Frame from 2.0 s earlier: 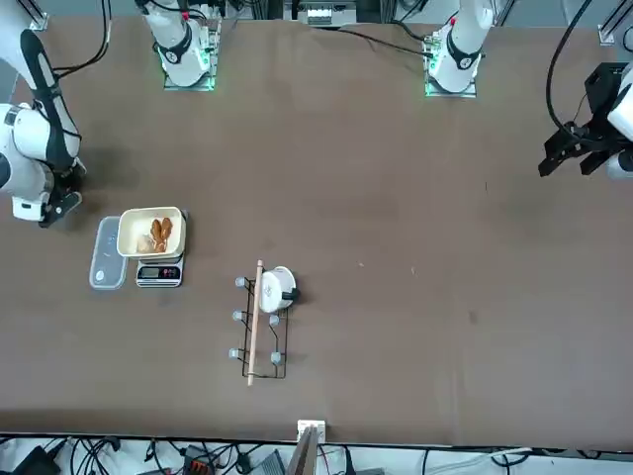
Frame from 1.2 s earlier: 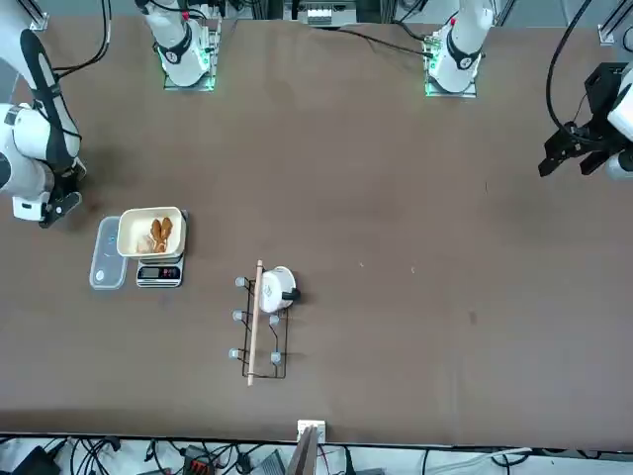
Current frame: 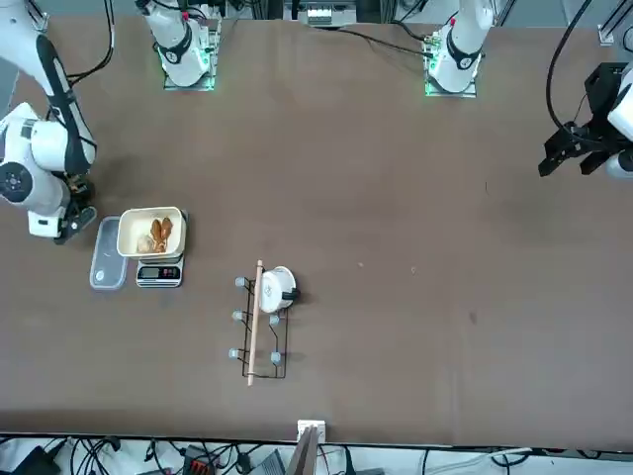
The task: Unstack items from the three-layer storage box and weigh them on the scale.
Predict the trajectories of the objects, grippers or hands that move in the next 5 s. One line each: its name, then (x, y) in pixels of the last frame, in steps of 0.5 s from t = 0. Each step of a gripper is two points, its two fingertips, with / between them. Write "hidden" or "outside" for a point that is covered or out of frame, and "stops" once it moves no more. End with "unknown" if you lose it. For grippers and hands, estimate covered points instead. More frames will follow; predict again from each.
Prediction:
dark translucent drawer with orange handle: (70, 186) (76, 196) stops
left gripper: (82, 200)/(77, 203) (88, 209)/(83, 212) (94, 214)/(88, 219) (95, 214)/(86, 222) (86, 208)/(76, 219) (81, 192)/(67, 204) (81, 192)/(68, 203) (82, 194)/(71, 205) (81, 195)/(72, 204) (79, 191)/(70, 201) (77, 188)/(68, 198)

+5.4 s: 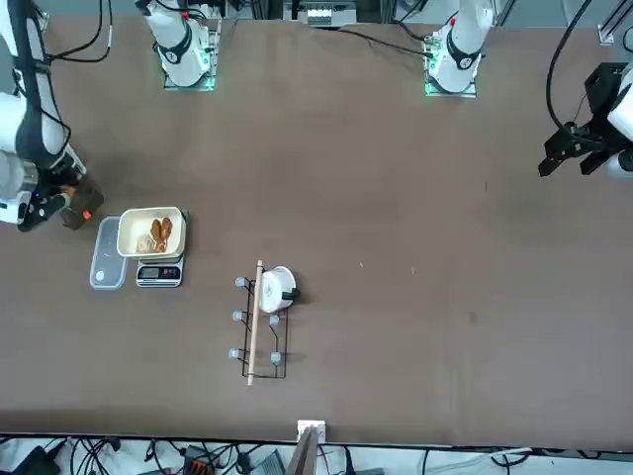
dark translucent drawer with orange handle: (77, 201) hidden hidden hidden (77, 201) (77, 201) (76, 198) (72, 190) (63, 178) (59, 173) (58, 172)
golden-brown fried chicken piece: (67, 192) (108, 211) (139, 231) (148, 237) stops
left gripper: (76, 185)/(67, 196) (120, 203)/(113, 211) (150, 220)/(144, 228) (141, 217)/(139, 226) (99, 203)/(94, 211) (97, 208)/(91, 214) (91, 209)/(85, 213) (86, 201)/(80, 205) (77, 190)/(71, 194) (73, 185)/(67, 189) (72, 184)/(66, 188)

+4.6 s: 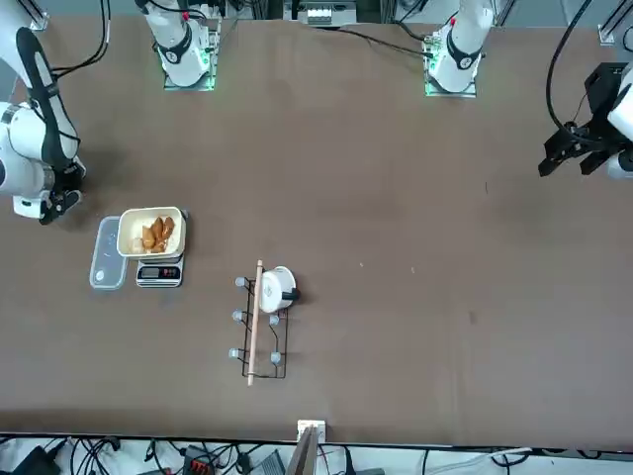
left gripper: (72, 184)/(66, 188) (72, 184)/(66, 188) (74, 183)/(68, 188) (77, 187)/(72, 193) (79, 205)/(77, 212) (75, 193)/(72, 200) (83, 169)/(79, 177) (100, 157)/(81, 161) (106, 157)/(71, 157) stops

